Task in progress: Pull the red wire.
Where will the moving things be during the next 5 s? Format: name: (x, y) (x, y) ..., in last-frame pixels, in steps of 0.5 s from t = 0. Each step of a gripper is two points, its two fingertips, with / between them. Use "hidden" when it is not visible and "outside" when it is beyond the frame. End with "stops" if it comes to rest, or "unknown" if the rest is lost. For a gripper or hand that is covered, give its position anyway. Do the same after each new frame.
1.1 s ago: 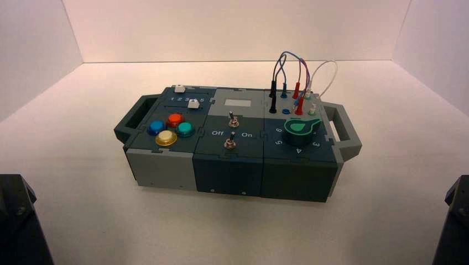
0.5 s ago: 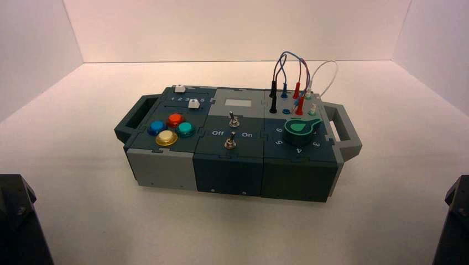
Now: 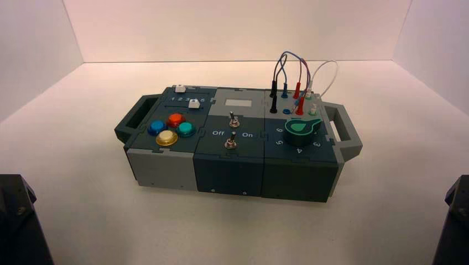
robot's left gripper: outside (184, 31)/(184, 31) (194, 42)/(194, 42) (194, 43)/(194, 43) (193, 44)/(194, 44) (193, 44)/(194, 44) (193, 43)/(193, 43) (193, 40)/(193, 40) (192, 36)/(193, 36) stops
robot's right gripper: outside (361, 19)/(362, 19) (313, 62)/(362, 68) (300, 75)/(345, 80) (287, 82)/(331, 86) (282, 93)/(322, 95) (285, 93)/(318, 95) (285, 97)/(316, 99) (290, 94)/(321, 96) (287, 92)/(317, 94) (302, 94)/(304, 94)

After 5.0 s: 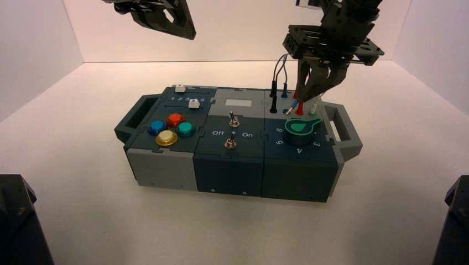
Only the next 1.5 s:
robot's right gripper: (302, 94)/(304, 94) (305, 88)/(307, 88) (301, 74)/(303, 74) (283, 74)/(314, 75)

